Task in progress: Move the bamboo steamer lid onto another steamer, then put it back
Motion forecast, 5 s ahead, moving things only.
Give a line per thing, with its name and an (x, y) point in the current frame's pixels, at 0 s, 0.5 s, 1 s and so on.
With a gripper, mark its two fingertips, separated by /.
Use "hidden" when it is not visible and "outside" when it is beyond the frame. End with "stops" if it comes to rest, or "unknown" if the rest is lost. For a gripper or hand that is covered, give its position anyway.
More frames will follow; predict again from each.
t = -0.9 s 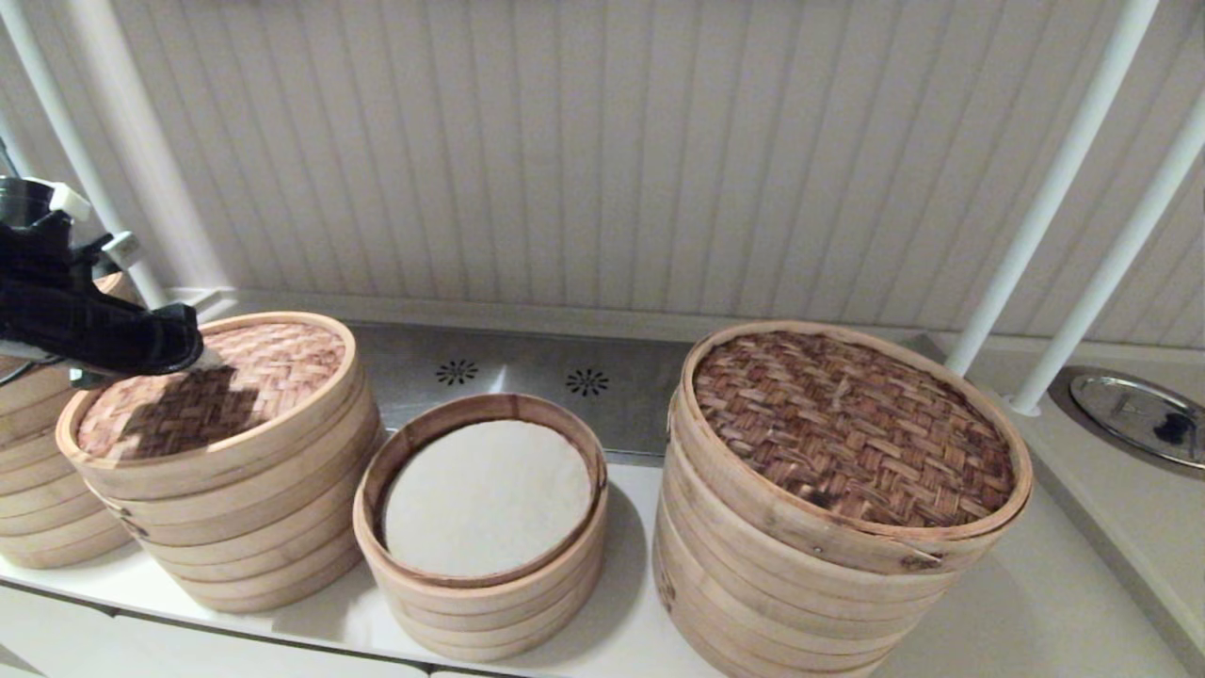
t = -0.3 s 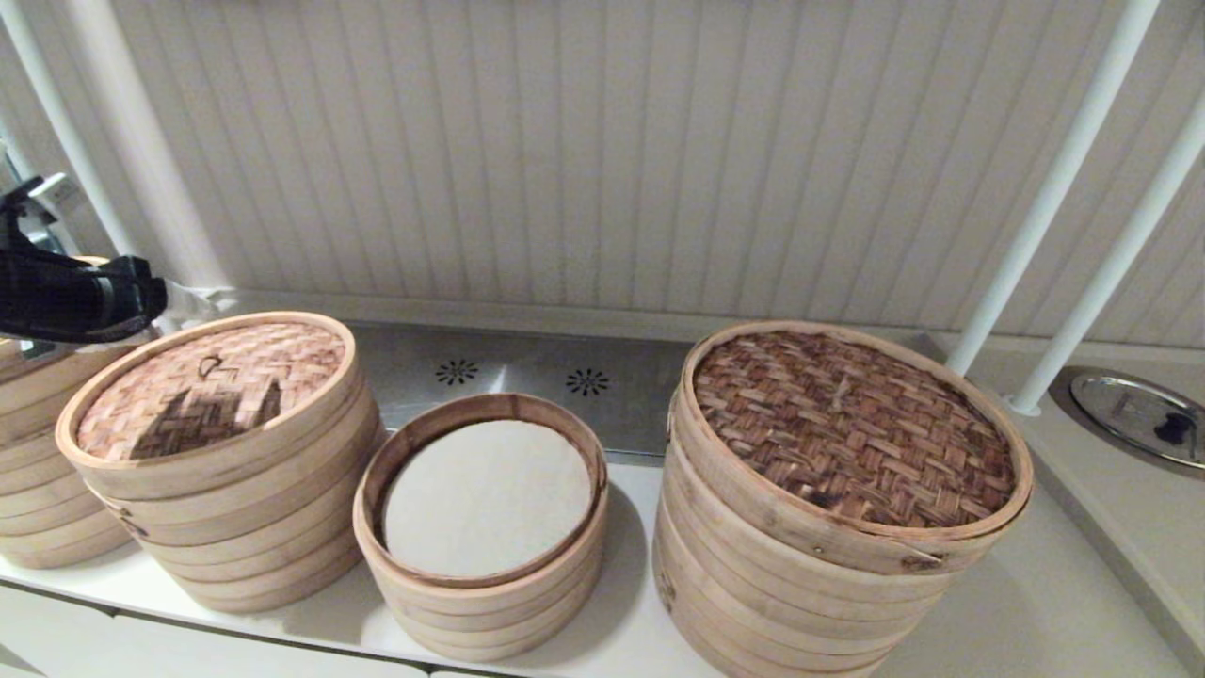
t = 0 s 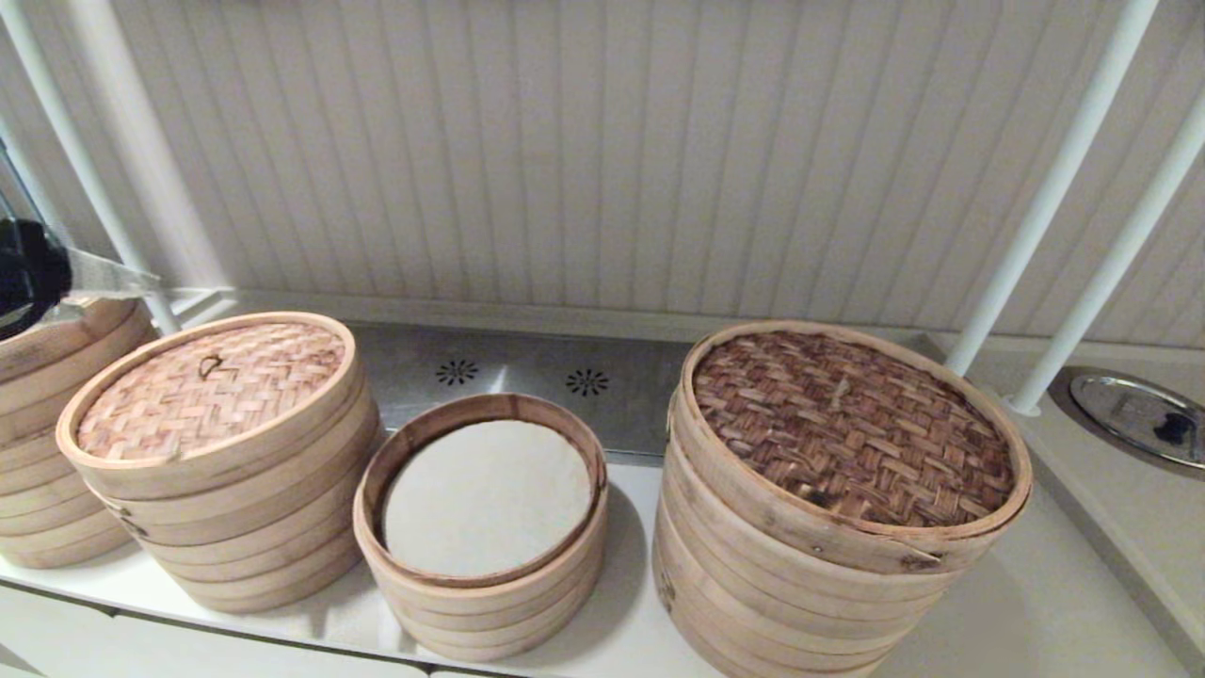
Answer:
robot's left gripper: (83, 314)/(167, 287) (8, 385)/(10, 385) outside outside outside outside outside stops

